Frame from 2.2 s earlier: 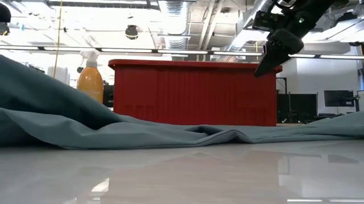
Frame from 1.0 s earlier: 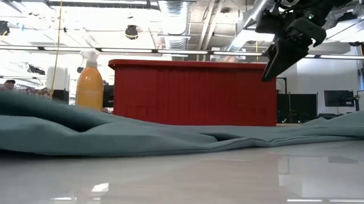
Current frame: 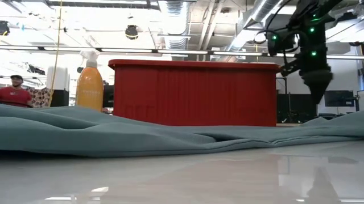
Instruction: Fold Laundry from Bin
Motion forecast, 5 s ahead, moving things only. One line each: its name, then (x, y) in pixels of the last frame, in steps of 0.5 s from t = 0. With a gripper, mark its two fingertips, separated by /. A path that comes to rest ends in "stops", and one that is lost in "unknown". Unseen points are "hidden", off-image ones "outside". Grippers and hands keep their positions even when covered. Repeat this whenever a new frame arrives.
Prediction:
red plastic bin: (195, 94) (196, 94) (197, 94) (197, 94) (194, 94) (189, 94) stops
left gripper: outside outside outside outside outside outside outside outside (35, 78)/(43, 75) (25, 92)/(31, 89) (11, 110)/(17, 107)
right gripper: (316, 104)/(318, 104) (310, 121)/(315, 122) (304, 126)/(309, 128) (297, 116)/(301, 118) (280, 119)/(289, 118) (272, 122)/(285, 120) (264, 119)/(276, 119) (255, 115)/(265, 117) (246, 110)/(254, 115) (245, 118)/(252, 122) (245, 128)/(252, 132)

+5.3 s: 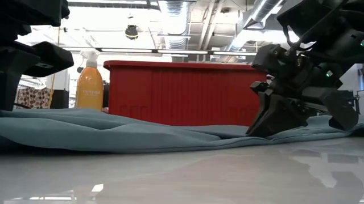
grey-blue trousers: (159, 133) (147, 124) (147, 125) (155, 132) (155, 133) (155, 133) (155, 133) (153, 134) (148, 134) (141, 133) (139, 133)
left gripper: (3, 120)/(9, 118) (2, 83)/(6, 81) outside outside outside outside (139, 131)/(144, 129) (133, 135)/(139, 133) (122, 136)/(128, 134) (98, 137)/(105, 135) (92, 131)/(99, 128)
right gripper: (246, 134)/(253, 138) (239, 124)/(244, 128) (246, 126)/(250, 129) (257, 126)/(265, 128) (271, 109)/(282, 108) (271, 98)/(281, 98) (263, 121)/(268, 122) (256, 125)/(260, 127) (262, 107)/(265, 108) (276, 123)/(280, 125) (273, 126)/(278, 127)

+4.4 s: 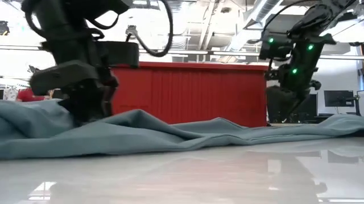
left gripper: (101, 137)/(108, 135) (90, 134)/(97, 132) (106, 115)/(111, 112) (136, 96)/(142, 93) (124, 128)/(129, 125) (144, 127)/(149, 124) (166, 61)/(170, 56) (172, 90)/(177, 86) (169, 111)/(176, 105) (178, 125)/(186, 120) (179, 133)/(188, 130)
right gripper: (277, 121)/(281, 122) (273, 129)/(277, 130) (281, 119)/(285, 121) (309, 127)/(313, 129) (308, 129)/(312, 130) (321, 126)/(325, 127) (296, 92)/(301, 95) (252, 86)/(267, 95) (215, 109)/(237, 137) (218, 117)/(235, 143) (197, 122)/(205, 144)

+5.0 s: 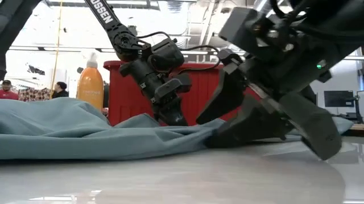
grey-blue trousers: (135, 134) (139, 128) (151, 102) (192, 86) (233, 69) (243, 73) (256, 78) (264, 81) (266, 82) (266, 82) (270, 81)
left gripper: (179, 133)/(188, 130) (160, 124)/(166, 122) (185, 37)/(189, 34) outside outside outside outside outside (186, 30)/(183, 14) (219, 25)/(215, 7) (226, 7)/(223, 2)
right gripper: (197, 122)/(205, 144) (229, 128)/(232, 135) (235, 23)/(239, 27) outside outside outside outside outside outside outside outside

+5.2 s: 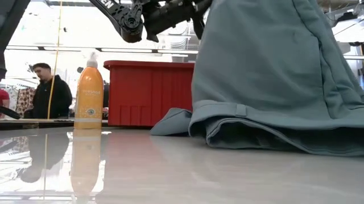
grey-blue trousers: (272, 80) (247, 69) (219, 58) (230, 53) (233, 42) (226, 54) (218, 65) (210, 76) (228, 80) (246, 86) (265, 105)
left gripper: (229, 0)/(226, 0) outside outside outside outside outside outside outside outside (229, 25)/(231, 22) (233, 81)/(236, 77)
right gripper: outside outside outside outside outside outside outside outside outside (288, 21)/(292, 23) (294, 66)/(298, 68)

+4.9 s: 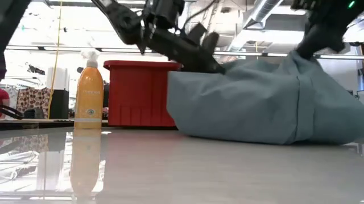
grey-blue trousers: (264, 103) (268, 112) (268, 114) (270, 116) (275, 118) (276, 119) (276, 119) (276, 119) (274, 119) (267, 119) (276, 118)
left gripper: (233, 77)/(235, 74) (233, 95)/(236, 92) (231, 99)/(235, 97) (231, 106)/(235, 104) (232, 117)/(236, 115) (234, 119)/(238, 116) (235, 118)/(239, 115) (235, 95)/(238, 92) (222, 74)/(226, 72) (213, 77)/(217, 75) (214, 77)/(217, 74)
right gripper: (296, 58)/(300, 60) (286, 101)/(291, 102) (281, 108)/(285, 108) (279, 111)/(283, 112) (282, 111)/(286, 111) (284, 97)/(287, 97) (274, 81)/(277, 82) (264, 95)/(267, 96) (253, 114)/(257, 116) (243, 114)/(247, 116) (245, 85)/(250, 88)

